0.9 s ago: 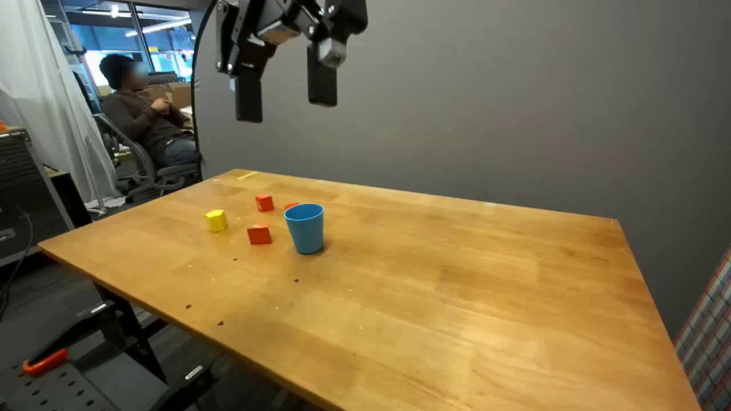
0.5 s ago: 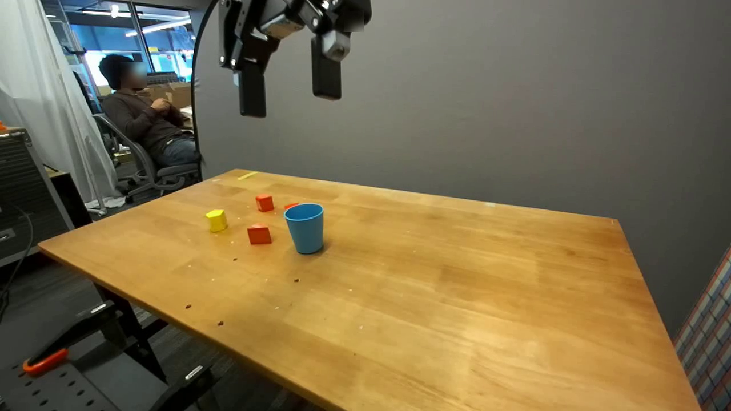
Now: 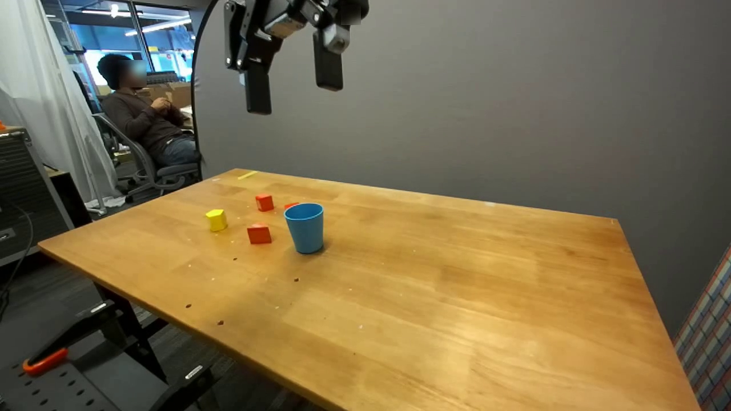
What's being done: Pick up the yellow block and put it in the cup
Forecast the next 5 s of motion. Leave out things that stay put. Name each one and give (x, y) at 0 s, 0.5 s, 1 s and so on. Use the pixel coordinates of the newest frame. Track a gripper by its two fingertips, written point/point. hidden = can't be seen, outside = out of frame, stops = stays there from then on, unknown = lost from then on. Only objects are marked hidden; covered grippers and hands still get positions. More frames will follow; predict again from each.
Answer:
yellow block: (216, 220) (216, 220) (216, 220) (216, 220) (215, 220) (214, 220) (213, 220) (212, 220) (224, 208) (256, 176) (293, 167)
gripper: (329, 87)/(262, 113) (298, 129)/(250, 148) (279, 167)/(239, 184) (254, 185)/(215, 198) (249, 194)/(208, 199) (236, 213)/(195, 215) (226, 223)/(187, 226) (220, 225)/(197, 227) (234, 216)/(216, 219) (267, 179)/(249, 183) (305, 169)/(287, 173)

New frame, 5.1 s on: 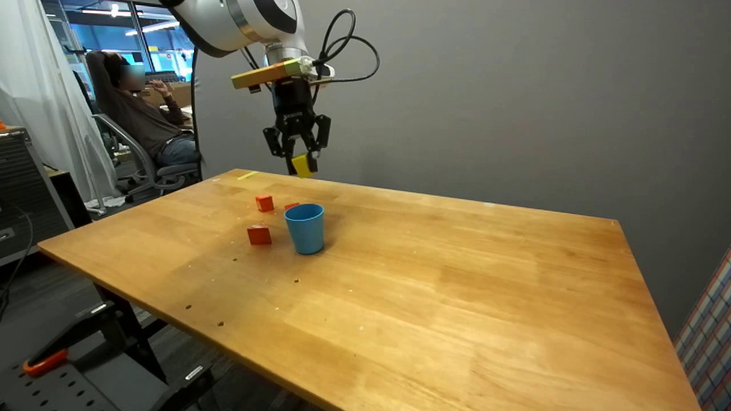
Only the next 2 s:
yellow block: (303, 166) (309, 185) (304, 196) hidden hidden
gripper: (314, 172)/(295, 175) (320, 195)/(302, 195) (307, 210)/(290, 209) (324, 197)/(290, 198) (326, 137)/(292, 152)

